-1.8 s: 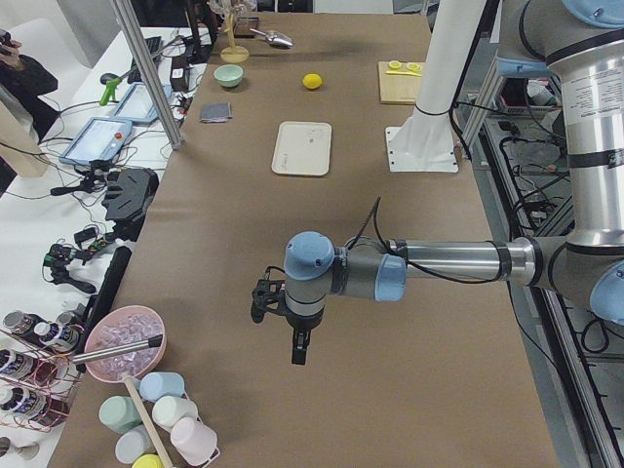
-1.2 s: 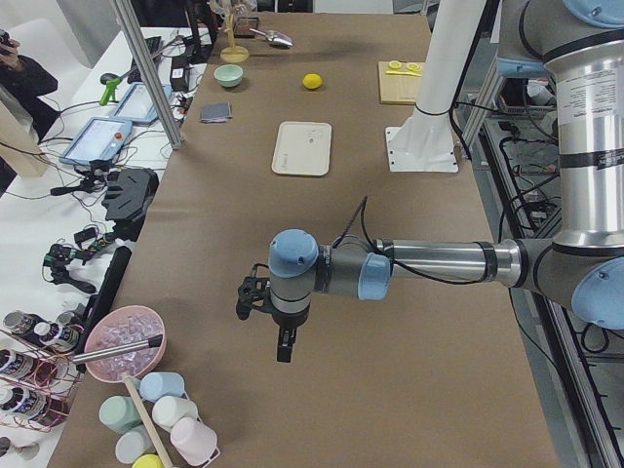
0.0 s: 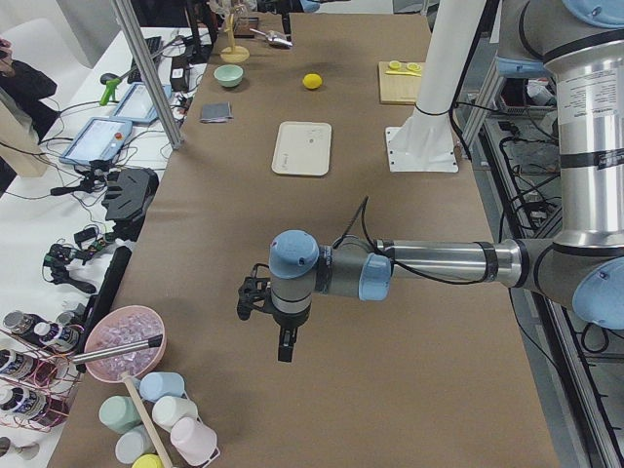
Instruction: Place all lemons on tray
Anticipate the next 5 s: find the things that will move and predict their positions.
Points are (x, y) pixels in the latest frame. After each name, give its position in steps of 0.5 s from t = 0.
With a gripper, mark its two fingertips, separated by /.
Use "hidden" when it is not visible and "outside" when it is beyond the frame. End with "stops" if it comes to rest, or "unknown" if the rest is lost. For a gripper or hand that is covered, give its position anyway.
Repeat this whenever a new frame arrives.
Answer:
yellow lemon: (312, 81) (312, 81) (312, 81) (312, 81) (312, 81) (312, 81) (311, 81) (306, 80) (302, 80) (298, 86) (296, 98)
green lime: hidden hidden hidden hidden (298, 254) (298, 254) (298, 254) (298, 254) (298, 254) (299, 251) (299, 239)
robot's left gripper: (287, 356)/(293, 320) (288, 357)/(294, 322) (282, 350)/(288, 315) (267, 297)/(275, 270) (273, 255)/(279, 231) (291, 245)/(295, 223) (290, 254)/(294, 232) (292, 261)/(296, 239) (294, 264)/(298, 243) (298, 264)/(301, 246) (301, 245)/(302, 232)
robot's right gripper: (291, 42)/(290, 35) (291, 56)/(290, 49) (296, 70)/(295, 62) (302, 78)/(301, 69) (306, 80)/(306, 71) (312, 84)/(311, 76) (315, 85)/(313, 76) (316, 84)/(315, 78) (310, 83)/(309, 77) (300, 87)/(298, 82) (300, 104)/(298, 98)

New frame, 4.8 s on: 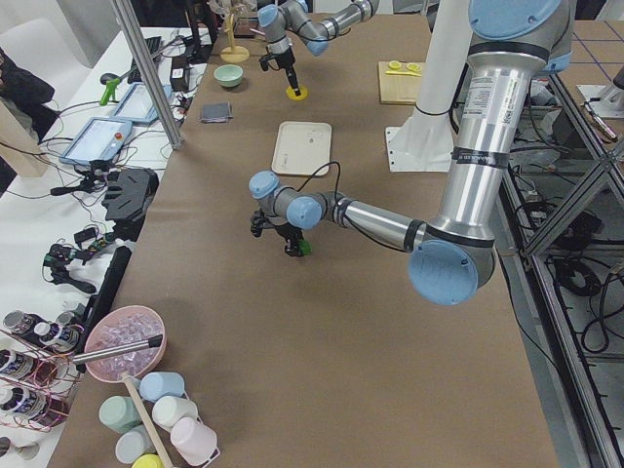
yellow lemon: (296, 93) (295, 105) (294, 116) hidden hidden hidden hidden hidden hidden (297, 125) (297, 125)
green lime: (300, 248) (297, 226) (294, 205) (297, 186) (301, 168) (305, 156) (309, 146) (305, 151) (301, 156) stops
robot's left gripper: (301, 255)/(302, 243) (301, 232)/(302, 219) (293, 215)/(295, 202) (293, 196)/(294, 184) (304, 175)/(303, 164) (308, 164)/(308, 154) (312, 153)/(311, 144) (307, 160)/(306, 150) (297, 167)/(295, 149) (279, 188)/(275, 168) (261, 216)/(267, 197)
robot's right gripper: (300, 96)/(299, 91) (300, 111)/(299, 105) (299, 120)/(298, 114) (302, 126)/(302, 120) (301, 125)/(300, 117) (288, 111)/(288, 103) (291, 90)/(288, 84) (303, 67)/(297, 63) (308, 47)/(303, 42) (300, 32)/(298, 25) (292, 19)/(293, 11)

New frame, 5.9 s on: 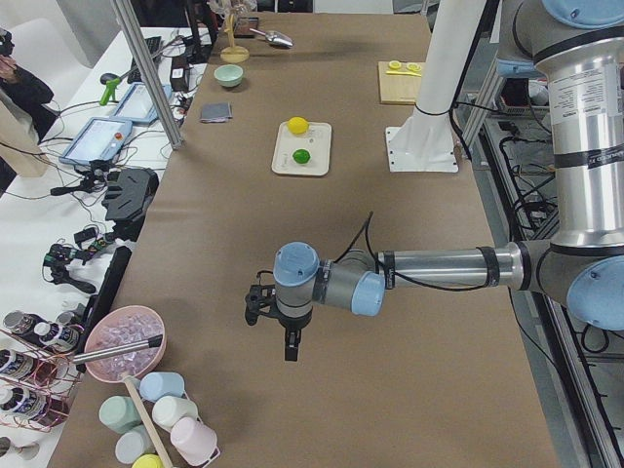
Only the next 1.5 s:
robot's left gripper: (292, 355)/(295, 321) (288, 351)/(289, 317) (292, 330)/(290, 296) (301, 327)/(300, 294)

